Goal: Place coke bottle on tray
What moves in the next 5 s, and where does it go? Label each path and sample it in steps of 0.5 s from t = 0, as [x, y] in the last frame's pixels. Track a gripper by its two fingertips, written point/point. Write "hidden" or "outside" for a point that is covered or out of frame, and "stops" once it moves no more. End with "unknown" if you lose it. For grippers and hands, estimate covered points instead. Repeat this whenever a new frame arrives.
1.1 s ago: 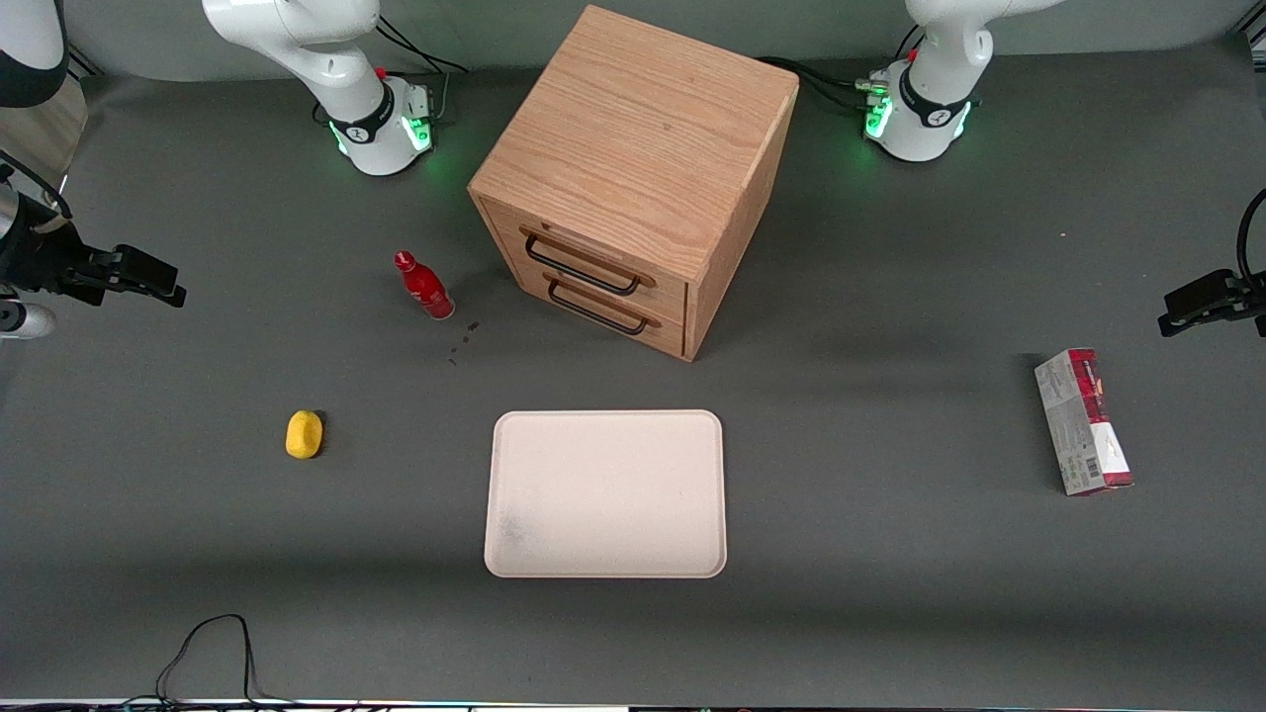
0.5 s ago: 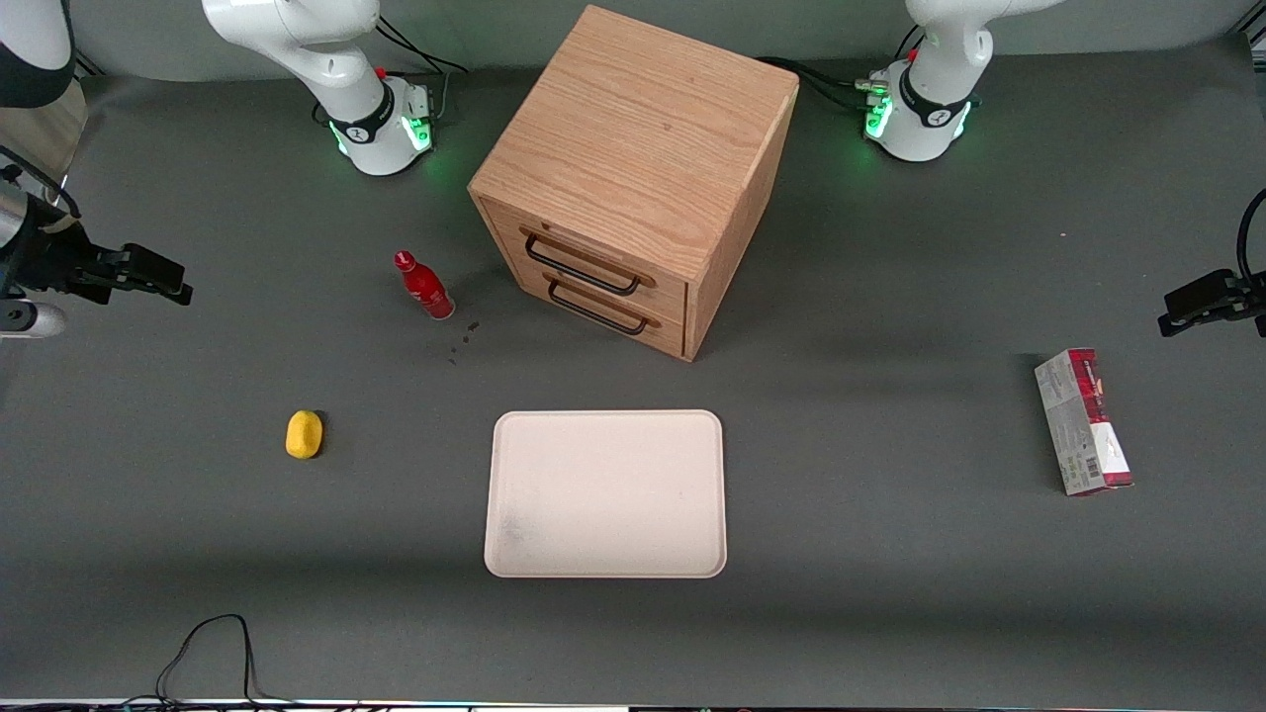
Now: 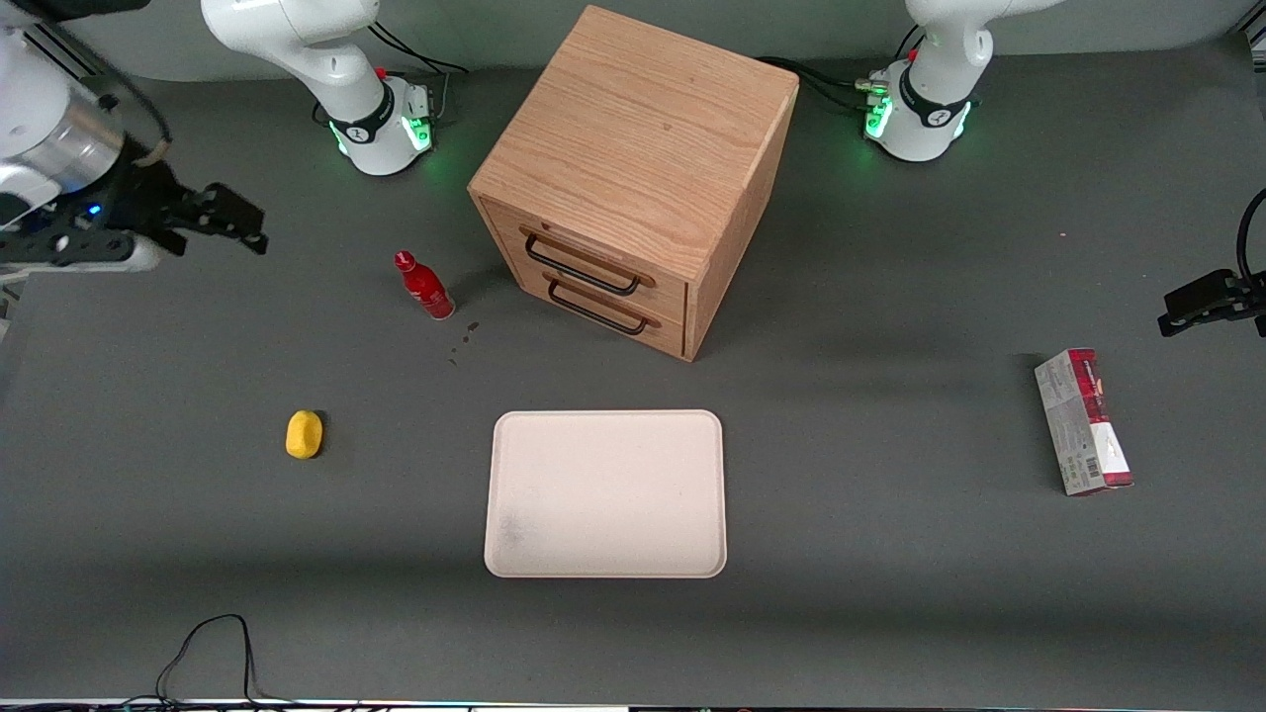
red coke bottle: [425, 287] [425, 287] [425, 287] [425, 287] [425, 287] [425, 287] [425, 287] [424, 286] [411, 279] [354, 250] [339, 275]
gripper: [188, 250]/[262, 249] [281, 201]/[350, 195] [303, 188]/[368, 182] [340, 230]/[400, 226] [367, 256]/[422, 253] [379, 270]/[432, 268] [380, 269]/[431, 267] [399, 269]/[417, 269] [384, 262]/[403, 261] [313, 220]/[336, 219] [270, 221]/[295, 220]

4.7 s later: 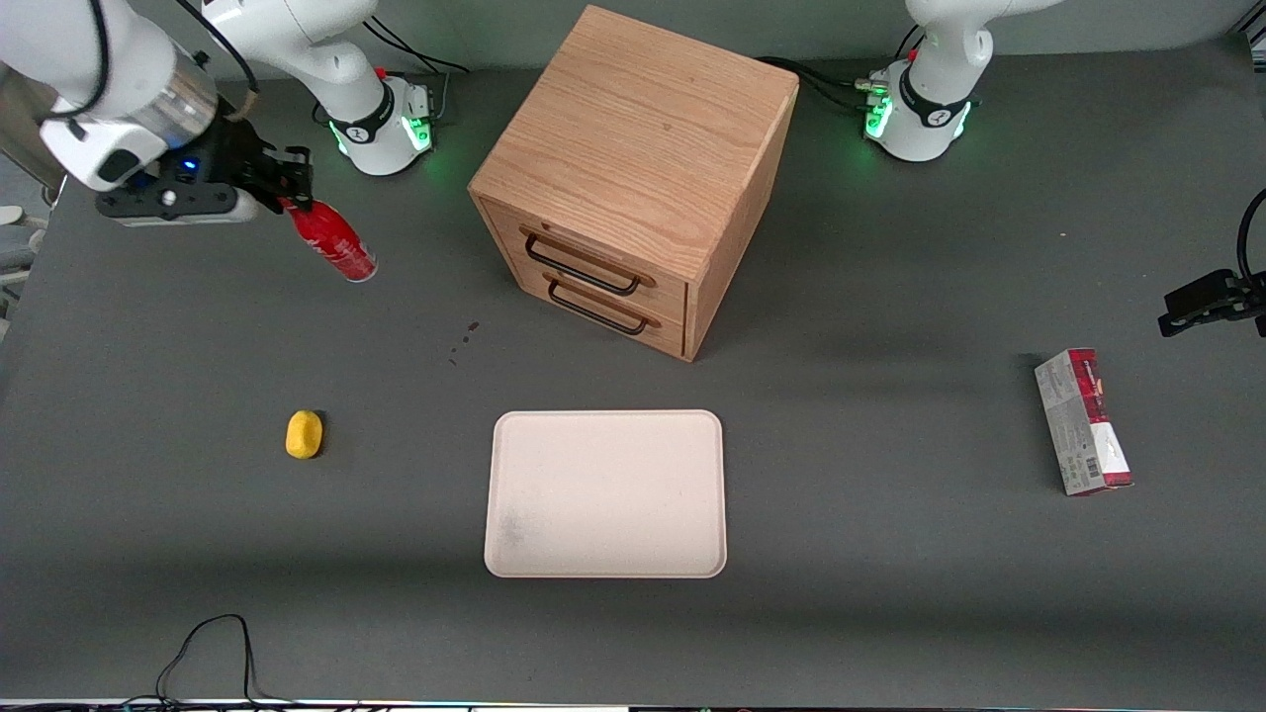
red coke bottle: [330, 237] [343, 293] [404, 377] [459, 447] [489, 482] [509, 500] stops
gripper: [286, 207]/[310, 206] [283, 254]/[308, 253] [362, 374]/[387, 372] [420, 425]/[444, 422] [459, 474]/[481, 472] [479, 492]/[499, 490] [481, 494]/[504, 491] [453, 489]/[511, 483] [378, 407]/[450, 401] [248, 347]/[323, 351] [136, 310]/[205, 312]

